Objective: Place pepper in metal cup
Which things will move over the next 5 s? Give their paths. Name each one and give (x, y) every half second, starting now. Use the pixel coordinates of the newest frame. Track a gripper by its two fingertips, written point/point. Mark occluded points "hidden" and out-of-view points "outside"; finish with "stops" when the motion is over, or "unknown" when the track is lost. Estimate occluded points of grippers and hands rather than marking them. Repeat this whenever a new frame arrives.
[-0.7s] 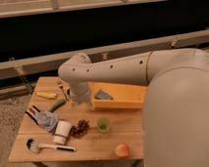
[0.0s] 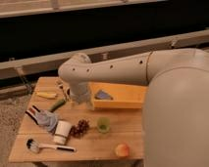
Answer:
robot's right gripper: (73, 110)/(93, 107) (73, 110)/(93, 107) (73, 110)/(93, 107) (72, 110)/(93, 107) (60, 106)/(80, 104) (46, 104)/(65, 102) (44, 106)/(62, 104) (45, 107)/(63, 106) (45, 109)/(61, 107) (53, 109)/(58, 108) (55, 104)/(57, 104)

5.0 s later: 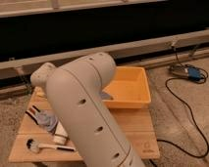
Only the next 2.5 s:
robot's right gripper: (55, 104)/(57, 104) (57, 99)/(58, 99) (65, 90)/(66, 90) (69, 85)/(70, 85) (65, 86)/(75, 87) (62, 82)/(82, 84)

